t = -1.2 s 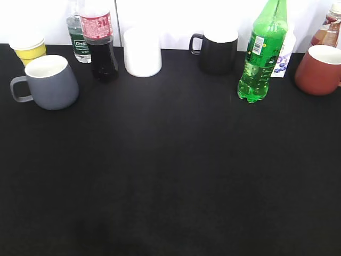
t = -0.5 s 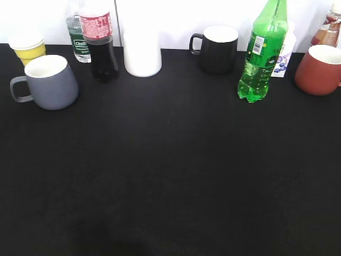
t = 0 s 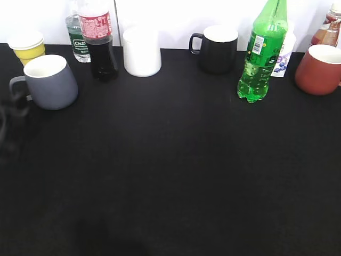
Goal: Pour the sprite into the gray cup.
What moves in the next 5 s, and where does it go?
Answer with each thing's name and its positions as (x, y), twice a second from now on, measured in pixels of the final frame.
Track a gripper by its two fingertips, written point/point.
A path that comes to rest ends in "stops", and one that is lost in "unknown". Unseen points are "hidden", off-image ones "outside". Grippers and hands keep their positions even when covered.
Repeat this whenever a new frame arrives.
gray mug: (47, 82) (54, 79) (75, 79) (102, 87) (102, 87) (105, 94) (110, 106) (111, 108) (111, 106) stops
green Sprite bottle: (263, 50) (263, 50) (263, 50) (263, 49) (260, 46) (228, 46) (174, 46) (177, 41) (180, 32) (179, 26) (177, 19)
robot's left gripper: outside/(19, 101) (30, 78)/(33, 78) (61, 62)/(65, 63) (80, 69)/(84, 71) (80, 69)/(83, 71) (85, 73)/(88, 74) (92, 86)/(95, 88) (93, 85)/(96, 87) (94, 84)/(97, 86) (94, 80)/(97, 82) (94, 81)/(97, 83)
robot's right gripper: outside outside outside (295, 66)/(329, 63) (240, 64)/(268, 62) (204, 49)/(222, 32) (183, 55)/(189, 31) (193, 45)/(193, 21) (195, 29)/(195, 4) (196, 23)/outside (186, 32)/(196, 7)

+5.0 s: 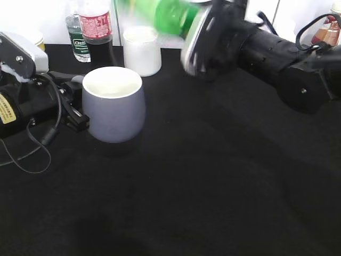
gray mug: (112, 105) (51, 76) (55, 78) stops
green Sprite bottle: (177, 19) (205, 33) (205, 33) (265, 29) (258, 47) stops
robot's left gripper: (94, 81)/(97, 83) (19, 68)/(23, 69) (25, 74)/(38, 76) outside/(2, 74) outside outside outside stops
robot's right gripper: (186, 32)/(196, 7) (182, 33)/(201, 27) (182, 33)/(201, 27) (248, 24)/(268, 23) (236, 54)/(262, 51) (274, 92)/(306, 90) outside outside stops

